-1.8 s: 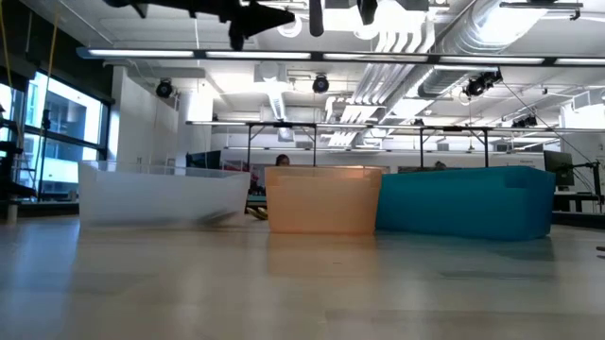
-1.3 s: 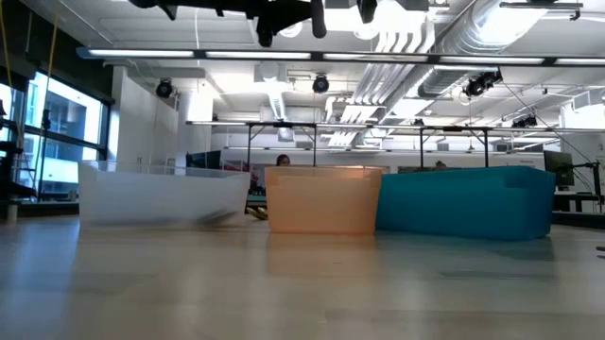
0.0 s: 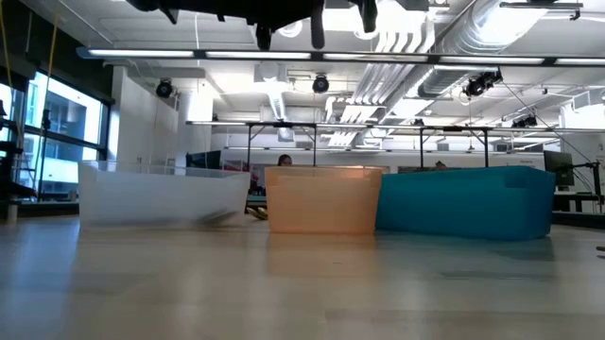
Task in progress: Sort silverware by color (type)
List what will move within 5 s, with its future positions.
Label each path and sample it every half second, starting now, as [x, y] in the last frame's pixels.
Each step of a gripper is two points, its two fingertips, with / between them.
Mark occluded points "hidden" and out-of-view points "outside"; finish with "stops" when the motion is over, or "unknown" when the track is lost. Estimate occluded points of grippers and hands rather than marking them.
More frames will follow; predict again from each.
silver spoon: [317, 13] [305, 14] [269, 5] [235, 4] [223, 9] [205, 55] [168, 140] [158, 181] [151, 207] [149, 215] [148, 218]
clear plastic bin: [164, 195] [164, 195] [164, 195] [164, 195] [164, 195] [164, 195] [164, 195] [159, 195] [152, 195] [149, 195] [144, 195]
robot's left gripper: [323, 8]/[323, 6] [320, 11]/[320, 10] outside outside outside [212, 67]/[212, 65] [163, 152]/[163, 151] [150, 189]/[150, 188] [138, 215]/[138, 214] [137, 217]/[137, 217] [132, 219]/[132, 218]
robot's right gripper: outside outside outside/[369, 11] outside outside outside outside/[379, 8] outside/[371, 23] outside/[366, 17] stops

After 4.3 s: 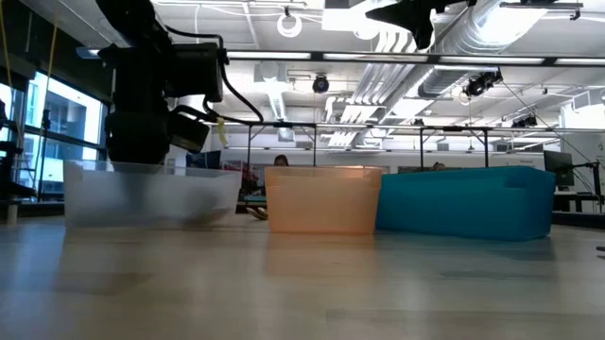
robot's left gripper: [138, 216]/[137, 216] [133, 219]/[133, 218] [131, 219]/[130, 217] [138, 197]/[138, 192] [213, 78]/[217, 65] outside outside outside outside outside [240, 126]/[250, 114]

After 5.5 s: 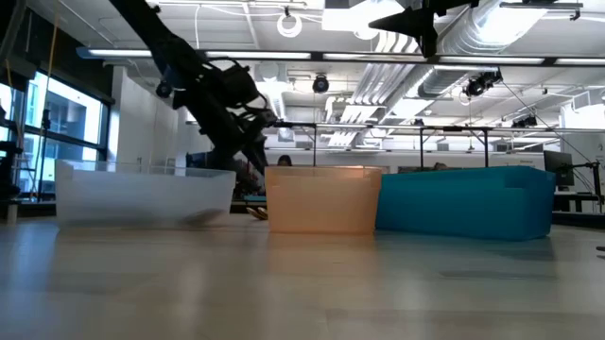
gold spoon: [265, 213] [265, 213] [265, 213] [265, 213] [265, 213] [267, 212] [268, 189] [283, 110] [275, 40] [274, 9] [282, 19]
robot's left gripper: [258, 188]/[270, 179] [260, 203]/[273, 196] [257, 214]/[271, 207] [261, 216]/[274, 209] [267, 214]/[271, 212] [271, 212]/[271, 212] [279, 191]/[279, 191] [273, 110]/[273, 110] [255, 32]/[255, 32] [239, 23]/[239, 23] [239, 27]/[239, 27]
robot's right gripper: outside/[367, 24] outside/[368, 26] [367, 5]/[370, 33] [367, 6]/[370, 33] [367, 7]/[371, 34] [368, 11]/[372, 37] [368, 9]/[372, 36] [368, 6]/[371, 33] outside/[365, 12] outside/[364, 2] outside/[355, 14]

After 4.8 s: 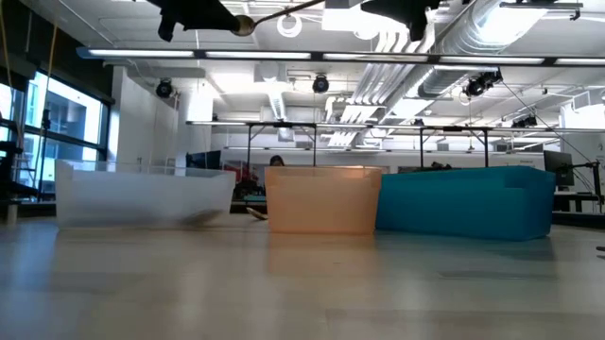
gold spoon: [278, 16] [287, 24] [297, 32] [300, 29] [301, 28] [299, 27] [296, 27] [314, 30] [374, 48] [418, 109] [434, 151]
robot's left gripper: [239, 27]/[239, 27] [239, 28]/[239, 28] [256, 42]/[256, 42] [256, 39]/[256, 39] [256, 39]/[256, 39] [257, 39]/[257, 39] [257, 41]/[264, 33] [234, 27]/[242, 12] [206, 12]/outside stops
robot's right gripper: outside/[361, 6] outside/[350, 12] outside/[337, 19] [333, 4]/[338, 24] [335, 13]/[337, 19] [336, 16]/[336, 16] [336, 14]/[336, 14] [338, 14]/[338, 14] [414, 25]/[414, 25] [472, 87]/[472, 87] [475, 111]/[475, 111]

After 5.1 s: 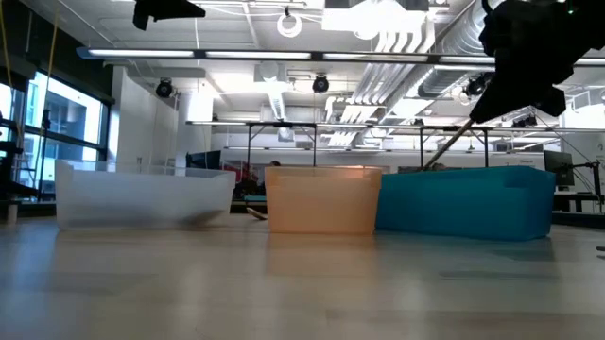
gold spoon: [436, 158] [428, 177] hidden hidden hidden hidden hidden hidden hidden hidden hidden
teal plastic bin: [465, 202] [465, 202] [461, 202] [458, 202] [458, 202] [459, 200] [464, 195] [471, 193] [478, 190] [481, 200] [481, 203]
robot's left gripper: [206, 14]/outside [206, 14]/outside [206, 14]/outside [206, 14]/outside [212, 18]/[219, 3] stops
robot's right gripper: [473, 120]/[473, 120] [463, 143]/[463, 143] [479, 172]/[479, 173] [500, 188]/[501, 189] [495, 192]/[496, 193] [505, 203]/[505, 204] [512, 226]/[512, 226] [516, 226]/[516, 226] [517, 226]/[519, 227] [511, 218]/[513, 220] [503, 198]/[506, 201]

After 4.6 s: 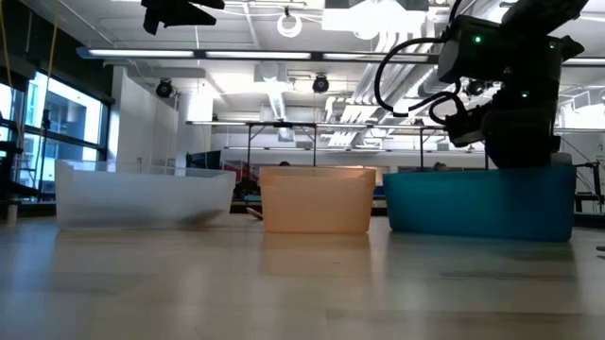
robot's left gripper: [217, 22]/[224, 8] [213, 16]/[220, 2] outside outside outside outside [250, 36]/[260, 22] [273, 132]/[284, 126] [273, 189]/[274, 189] [277, 206]/[277, 206] [276, 212]/[276, 212]
robot's right gripper: [508, 216]/[511, 217] [490, 174]/[492, 179] [408, 24]/[408, 37] outside outside outside outside [391, 3]/[393, 18] [389, 10]/[391, 23] [384, 28]/[388, 40] [383, 29]/[388, 41]

